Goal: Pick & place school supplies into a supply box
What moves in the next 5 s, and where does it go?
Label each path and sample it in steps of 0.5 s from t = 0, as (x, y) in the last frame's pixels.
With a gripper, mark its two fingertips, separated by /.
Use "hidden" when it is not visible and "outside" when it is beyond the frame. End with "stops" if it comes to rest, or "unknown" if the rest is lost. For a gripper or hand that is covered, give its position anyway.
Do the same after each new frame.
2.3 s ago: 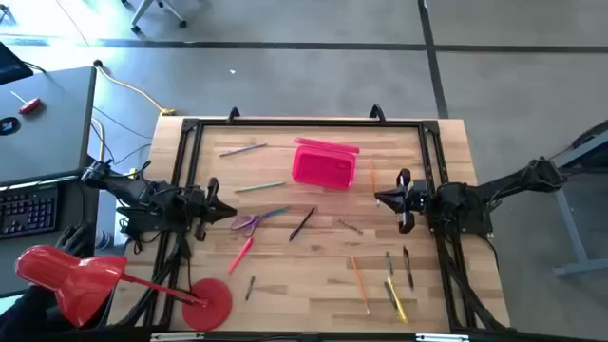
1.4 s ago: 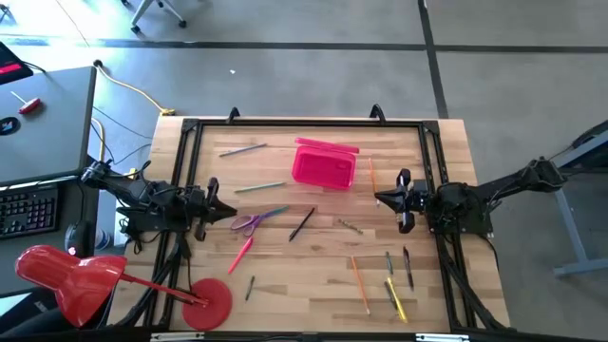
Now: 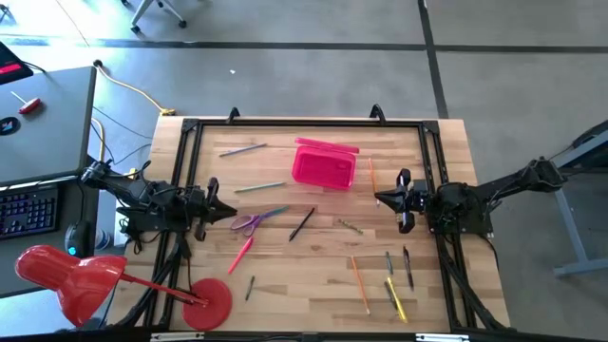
robot's left gripper: (237, 211)/(236, 215) (237, 211)/(236, 215) (237, 211)/(236, 215) (237, 211)/(236, 215) (237, 211)/(236, 215) (237, 211)/(236, 215) (236, 197)/(236, 201) (225, 166)/(225, 169) (216, 141)/(218, 144) (237, 112)/(240, 116) (249, 118)/(251, 120)
robot's right gripper: (376, 196)/(376, 196) (375, 196)/(375, 196) (375, 196)/(375, 196) (375, 196)/(375, 196) (375, 196)/(375, 196) (375, 196)/(375, 196) (375, 196)/(375, 196) (376, 196)/(376, 196) (380, 184)/(380, 184) (386, 177)/(386, 177) (384, 173)/(384, 173)

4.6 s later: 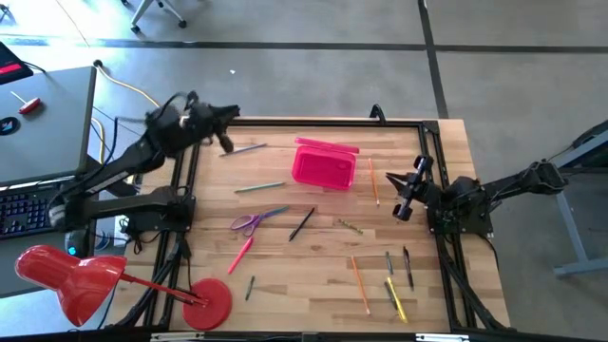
robot's left gripper: (238, 105)/(241, 108) (255, 125)/(256, 127) (263, 138)/(264, 140) (257, 141)/(259, 143) (253, 139)/(254, 141) (254, 143)/(255, 146) (255, 140)/(256, 143) (261, 134)/(263, 136) (263, 131)/(265, 134) (258, 130)/(263, 137) (246, 141)/(251, 146)

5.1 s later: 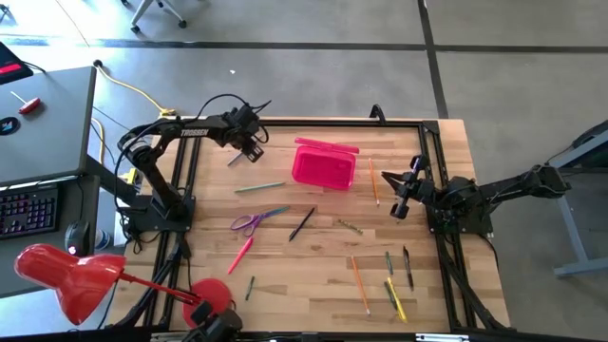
gray-purple pencil: (246, 150) (248, 151) (263, 162) (272, 171) stops
light green pencil: (260, 187) (260, 187) (260, 188) (261, 189) (261, 190) (261, 190) (261, 190) (261, 190) (261, 189) (271, 200) (277, 207)
robot's left gripper: (246, 141)/(251, 146) (250, 146)/(253, 148) (268, 161)/(269, 162) (276, 167)/(281, 171) (277, 166)/(282, 169) (276, 173)/(281, 175) (276, 173)/(281, 175) (277, 169)/(282, 172) (277, 173)/(282, 175) (279, 168)/(280, 168) (276, 159)/(277, 159)
robot's right gripper: (382, 174)/(382, 174) (382, 174)/(382, 174) (382, 174)/(382, 174) (382, 174)/(382, 174) (382, 174)/(382, 174) (382, 174)/(382, 174) (381, 176)/(381, 176) (378, 178)/(378, 178) (375, 184)/(375, 184) stops

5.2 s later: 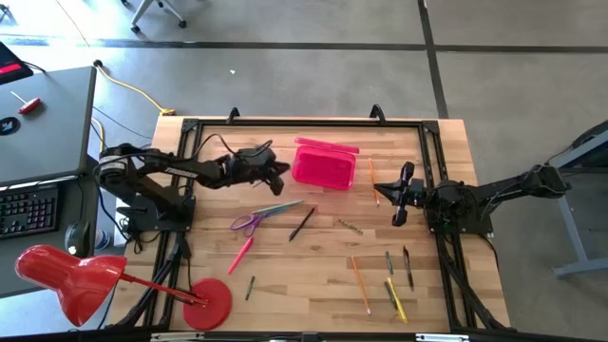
gray-purple pencil: (274, 172) (301, 174) (318, 172) (322, 170) (320, 164) (318, 162) (315, 165) (315, 165) (314, 165) (311, 164) (308, 162)
pink supply box: (325, 164) (325, 164) (325, 162) (325, 160) (325, 153) (324, 152) (322, 156) (322, 156) (321, 155) (317, 156) (314, 157)
orange pencil: (374, 182) (374, 182) (374, 182) (374, 182) (374, 182) (374, 182) (374, 182) (374, 182) (370, 183) (351, 176) (320, 161)
robot's left gripper: (289, 167)/(290, 168) (316, 172)/(317, 173) (337, 171)/(338, 173) (334, 163)/(336, 170) (338, 157)/(339, 162) (325, 152)/(326, 157) (326, 144)/(328, 149) (323, 138)/(325, 143) (322, 138)/(323, 143) (300, 122)/(301, 128) (298, 128)/(299, 134)
robot's right gripper: (374, 187)/(374, 187) (375, 184)/(375, 184) (375, 182)/(375, 182) (374, 191)/(374, 191) (370, 196)/(370, 194) (374, 182)/(378, 179) (369, 181)/(373, 178) (370, 178)/(375, 176) (369, 177)/(370, 177) (348, 167)/(348, 167) (315, 156)/(315, 156)

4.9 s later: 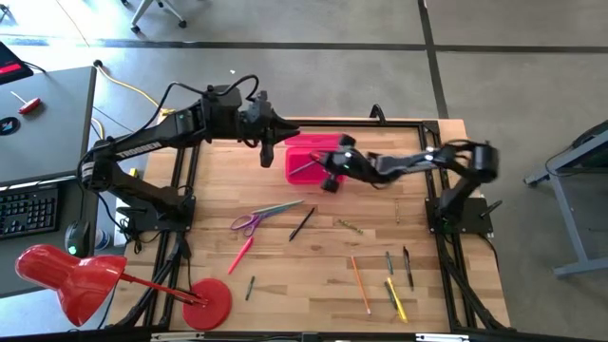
gray-purple pencil: (310, 163) (300, 159) (291, 154) (290, 152) (298, 150) (306, 155) (320, 164) stops
pink supply box: (315, 159) (306, 152) (297, 146) (296, 144) (298, 143) (303, 145) (311, 150) stops
orange pencil: (322, 162) (310, 156) (298, 150) (296, 147) (299, 145) (305, 151) (313, 161) stops
robot's left gripper: (299, 127)/(299, 133) (296, 132)/(297, 138) (295, 133)/(296, 139) (295, 133)/(296, 138) (295, 133)/(296, 139) (294, 135)/(295, 141) (294, 137)/(294, 142) (282, 162)/(283, 167) (264, 201)/(265, 204) (251, 199)/(251, 202) (246, 187)/(247, 192)
robot's right gripper: (320, 159)/(320, 159) (300, 164)/(300, 163) (291, 152)/(291, 152) (293, 154)/(293, 154) (297, 150)/(296, 148) (315, 158)/(314, 157) (308, 171)/(308, 171) (315, 179)/(314, 176) (316, 227)/(313, 221) (306, 234)/(302, 227) (297, 231)/(293, 226)

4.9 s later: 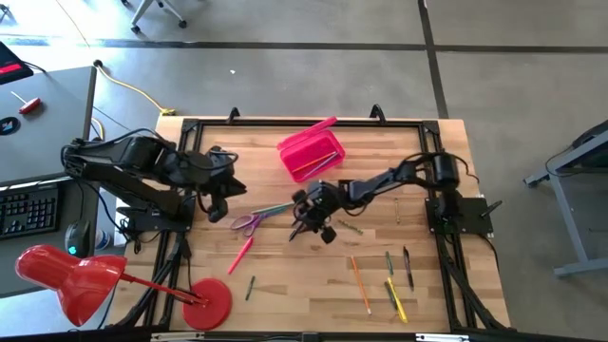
pink supply box: (312, 151) (312, 151) (312, 151) (312, 151) (312, 150) (312, 151) (312, 151) (312, 151) (314, 151) (319, 149) (325, 148)
black pen: (302, 224) (302, 224) (303, 224) (307, 193) (311, 162) (312, 164) (315, 165) (316, 164) (317, 164) stops
robot's right gripper: (298, 232)/(294, 226) (301, 235)/(297, 231) (299, 235)/(298, 235) (303, 180)/(303, 179) (304, 168)/(304, 168) (304, 167)/(303, 162) (296, 189)/(295, 183) (287, 209)/(286, 204) (289, 206)/(289, 201) (292, 211)/(292, 210) (292, 205)/(292, 205)

